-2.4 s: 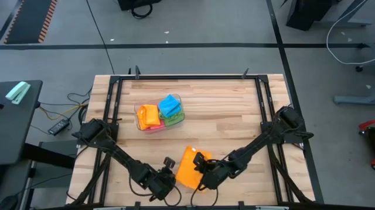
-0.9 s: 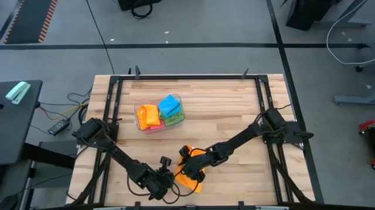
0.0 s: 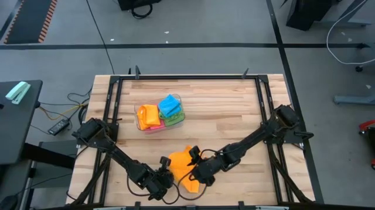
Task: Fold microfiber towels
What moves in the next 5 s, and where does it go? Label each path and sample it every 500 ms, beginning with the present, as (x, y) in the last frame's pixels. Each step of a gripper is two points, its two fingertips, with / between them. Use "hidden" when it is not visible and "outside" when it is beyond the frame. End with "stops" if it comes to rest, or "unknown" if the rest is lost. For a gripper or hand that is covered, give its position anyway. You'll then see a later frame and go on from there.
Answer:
robot's left gripper: (172, 175)/(172, 176) (167, 175)/(167, 176) (165, 174)/(165, 175) (163, 173)/(163, 174) (162, 175)/(162, 176) (163, 168)/(160, 173) (167, 169)/(161, 172) (169, 170)/(164, 172) (169, 173)/(166, 174) (167, 176)/(167, 176) (172, 179)/(171, 179)
robot's right gripper: (190, 171)/(186, 164) (192, 167)/(190, 160) (191, 168)/(189, 162) (181, 175)/(178, 169) (180, 180)/(177, 174) (187, 175)/(184, 168) (187, 175)/(184, 169) (187, 175)/(184, 169) (187, 175)/(184, 169) (187, 175)/(184, 169) (191, 171)/(189, 164)

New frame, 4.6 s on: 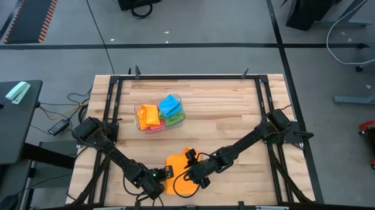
orange microfiber towel: (182, 172) (183, 173) (187, 172) (188, 172) (190, 171) (191, 170) (193, 170) (196, 171) (199, 172) (199, 172) (203, 174)
robot's left gripper: (167, 176)/(167, 177) (173, 178)/(173, 178) (183, 168)/(183, 169) (186, 167)/(186, 167) (196, 160)/(196, 160) (202, 164)/(202, 164) (208, 169)/(208, 169) (220, 176)/(220, 176) (224, 176)/(224, 177) (223, 178)/(223, 179) (225, 177)/(219, 184)
robot's right gripper: (187, 175)/(184, 169) (192, 171)/(190, 165) (196, 175)/(193, 168) (202, 170)/(201, 164) (209, 172)/(208, 165) (217, 168)/(216, 161) (218, 165)/(217, 157) (218, 162)/(218, 154) stops

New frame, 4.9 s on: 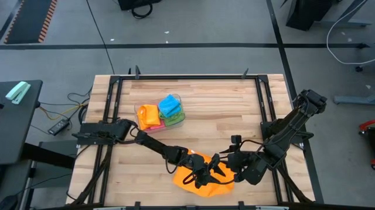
orange microfiber towel: (203, 174) (206, 176) (206, 176) (206, 176) (208, 169) (208, 165) (208, 164) (208, 164) (208, 164) (208, 164) (193, 165)
robot's left gripper: (225, 177)/(220, 183) (216, 178)/(211, 183) (203, 166)/(199, 170) (201, 164)/(199, 168) (199, 164)/(197, 168) (193, 164)/(191, 167) (186, 165)/(181, 167) (187, 165)/(181, 166) (187, 164)/(183, 164) (183, 164)/(183, 164) (166, 167)/(166, 167)
robot's right gripper: (220, 160)/(220, 152) (221, 160)/(221, 153) (223, 165)/(223, 158) (224, 173)/(223, 166) (225, 158)/(225, 152) (223, 154)/(222, 148) (226, 160)/(225, 153) stops

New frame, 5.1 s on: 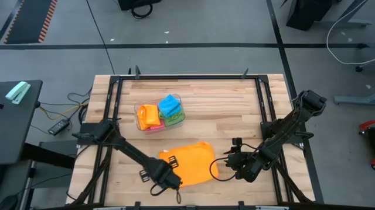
robot's left gripper: (161, 168)/(161, 168) (163, 173)/(163, 173) (176, 168)/(176, 168) (181, 166)/(181, 166) (184, 167)/(184, 167) (187, 166)/(186, 166) (187, 166)/(186, 166) (190, 163)/(186, 166) (189, 174)/(186, 178) (189, 180)/(188, 183) (189, 178)/(187, 180)

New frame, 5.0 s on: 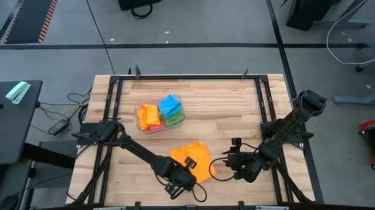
orange microfiber towel: (192, 165) (192, 165) (192, 165) (192, 165) (192, 165) (192, 165) (192, 165) (182, 173) (178, 177) (177, 179) (176, 181)
robot's left gripper: (189, 178)/(187, 180) (185, 152)/(184, 154) (185, 154)/(184, 155) (181, 163)/(180, 165) (180, 169)/(173, 173) (181, 167)/(174, 169) (177, 167)/(174, 168) (170, 174)/(170, 175) (157, 187)/(156, 187) (164, 184)/(163, 184) (168, 184)/(168, 184)

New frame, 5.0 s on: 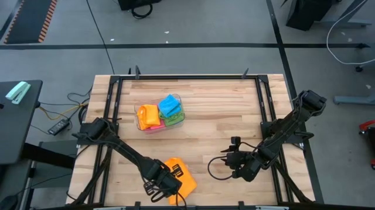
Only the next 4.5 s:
orange microfiber towel: (176, 181) (177, 181) (178, 179) (179, 177) (181, 176) (183, 173) stops
robot's left gripper: (168, 184)/(168, 184) (173, 183)/(173, 183) (177, 179)/(177, 179) (182, 174)/(181, 174) (185, 170)/(184, 171) (191, 165)/(188, 168) (194, 164)/(190, 169) (179, 165)/(177, 169) (181, 163)/(181, 164) (182, 166)/(182, 166)
robot's right gripper: (221, 159)/(221, 152) (221, 158)/(221, 151) (221, 158)/(221, 151) (221, 158)/(221, 151) (221, 159)/(221, 152) (221, 158)/(221, 152) (220, 160)/(220, 152) (209, 174)/(208, 166) (203, 181)/(202, 174) (193, 187)/(191, 180)

